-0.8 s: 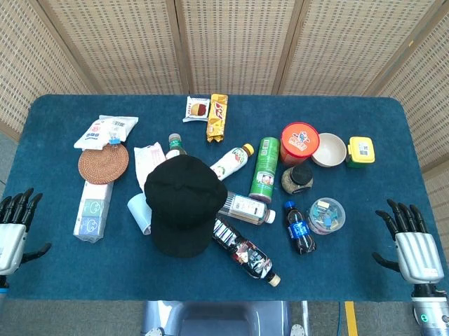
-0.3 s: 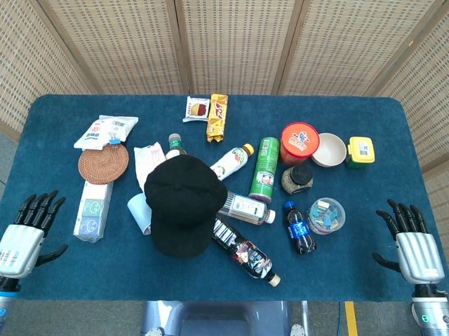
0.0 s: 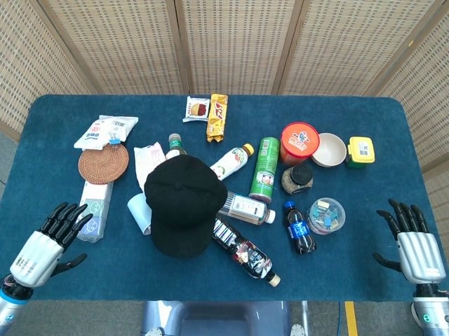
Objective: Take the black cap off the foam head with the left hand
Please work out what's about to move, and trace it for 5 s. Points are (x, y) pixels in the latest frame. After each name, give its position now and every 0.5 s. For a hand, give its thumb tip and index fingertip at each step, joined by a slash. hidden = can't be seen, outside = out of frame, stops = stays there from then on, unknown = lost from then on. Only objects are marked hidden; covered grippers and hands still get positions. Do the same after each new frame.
black cap: (184, 204) (184, 204) (184, 204) (185, 204) (185, 205) (184, 204) (184, 203) (184, 199) (185, 196) (186, 192) (201, 170)
left robot hand: (86, 255)/(92, 216) (109, 272)/(127, 253) (146, 261)/(160, 256) (171, 253)/(183, 256) (175, 252)/(185, 258) (173, 252)/(178, 260) (170, 249)/(175, 256) (168, 244)/(174, 250) (168, 239)/(174, 246) (175, 231)/(182, 237) (186, 209)/(193, 215)
right robot hand: (373, 254)/(377, 211) (370, 257)/(373, 213) (371, 256)/(374, 213) (371, 255)/(374, 212) (370, 255)/(373, 212) (370, 256)/(372, 213) (368, 258)/(370, 215) stops

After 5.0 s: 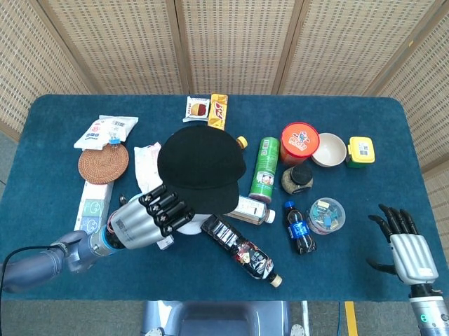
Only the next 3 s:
black cap: (201, 170) (149, 137) (107, 118) (97, 139) (99, 150) (101, 158) (98, 163)
left robot hand: (186, 209)/(193, 215) (138, 172)/(145, 177) (101, 149)/(109, 153) (99, 163)/(106, 166) (105, 179)/(110, 176) (107, 192)/(110, 171) (96, 197)/(93, 159)
right robot hand: (366, 260)/(368, 216) (363, 262)/(364, 219) (360, 264)/(360, 222) (357, 265)/(358, 223) stops

